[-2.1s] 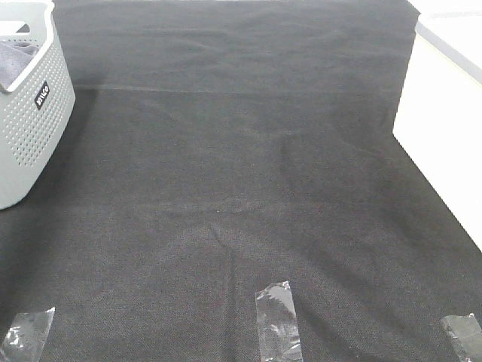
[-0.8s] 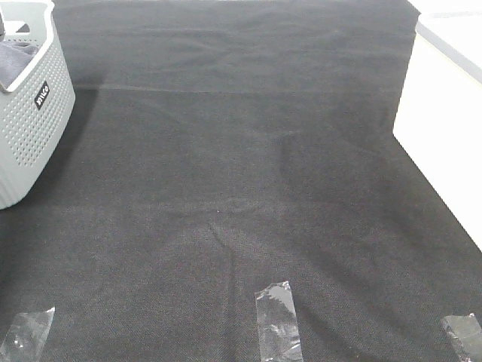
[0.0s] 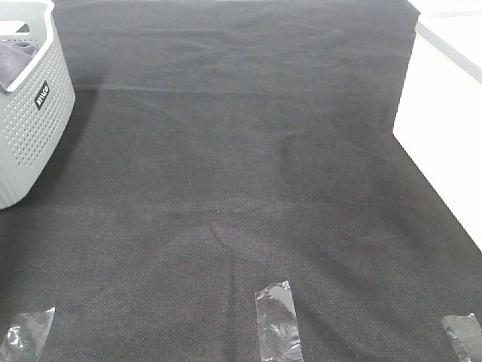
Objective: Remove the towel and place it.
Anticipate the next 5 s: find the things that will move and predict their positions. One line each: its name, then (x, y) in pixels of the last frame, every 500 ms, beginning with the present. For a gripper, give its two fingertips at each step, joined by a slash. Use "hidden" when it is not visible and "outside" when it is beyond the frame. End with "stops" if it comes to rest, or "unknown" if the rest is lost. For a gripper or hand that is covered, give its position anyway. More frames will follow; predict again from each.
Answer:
gray-purple towel: (11, 63) (11, 63) (11, 63) (11, 63) (11, 57) (17, 44) (47, 44) (112, 56) (167, 67) (162, 69) (157, 72)
right black gripper: outside outside outside outside outside outside outside outside (303, 96)/(321, 54) (273, 92)/(293, 53) (242, 87)/(264, 52)

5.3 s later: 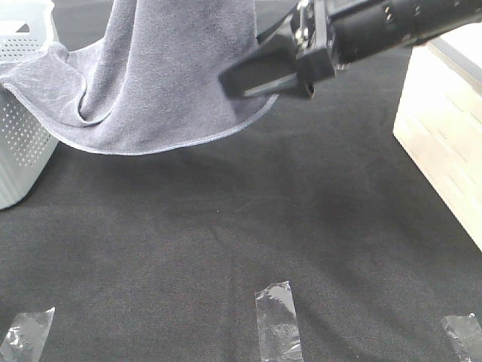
gray-purple towel: (154, 74) (156, 72) (159, 72) (182, 75) (219, 82) (270, 71) (250, 54) (213, 54) (210, 47) (213, 42) (221, 46)
right black gripper: (222, 84)/(245, 51) (224, 99)/(249, 63) (231, 86)/(243, 69) outside outside outside outside outside outside outside outside

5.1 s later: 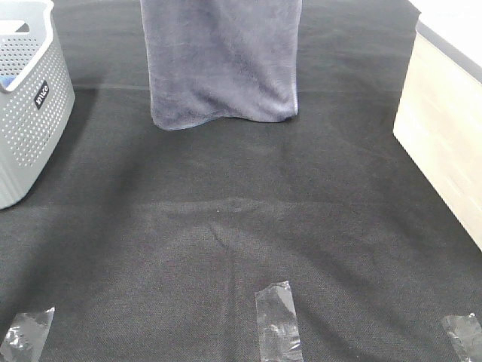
gray-purple towel: (222, 47) (227, 57) (229, 55) (219, 53) (211, 64) (214, 74) (222, 104) (226, 193) (233, 238) (230, 248) (227, 254)

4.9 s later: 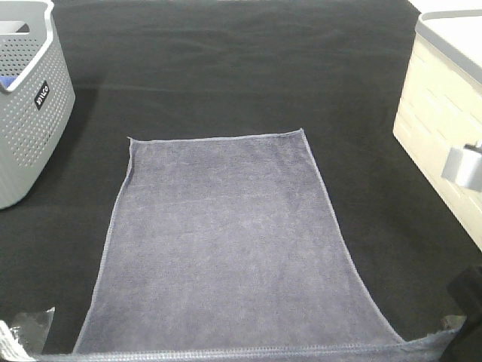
right black gripper: outside outside outside outside outside outside outside (361, 327)/(421, 328) (347, 251)/(404, 253) (334, 174)/(388, 179) (320, 110)/(371, 115)

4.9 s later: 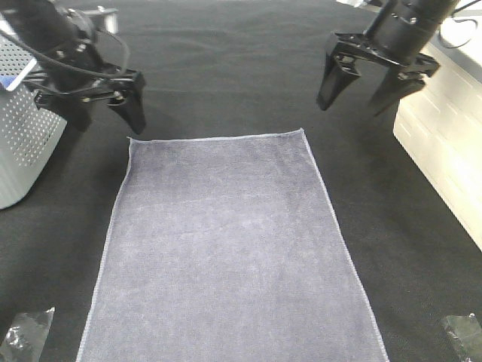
gray-purple towel: (226, 253) (226, 253) (226, 253) (226, 253) (226, 253) (226, 253) (226, 253) (226, 253) (226, 253) (226, 253) (230, 241)
left black gripper: (84, 130)/(139, 134) (88, 136)/(139, 138) (89, 147)/(136, 144) (104, 155)/(147, 148) (113, 156)/(155, 150) (125, 156)/(165, 150) (138, 156)/(175, 151) (146, 158)/(168, 156) (147, 160)/(152, 161) (142, 155)/(146, 154) (147, 132)/(151, 131)
right black gripper: (322, 109)/(374, 114) (306, 116)/(352, 120) (296, 129)/(338, 134) (295, 143)/(334, 149) (296, 146)/(333, 152) (284, 146)/(322, 149) (272, 145)/(310, 146) (275, 148)/(298, 148) (287, 152)/(290, 151) (291, 148)/(294, 146) (289, 109)/(293, 108)

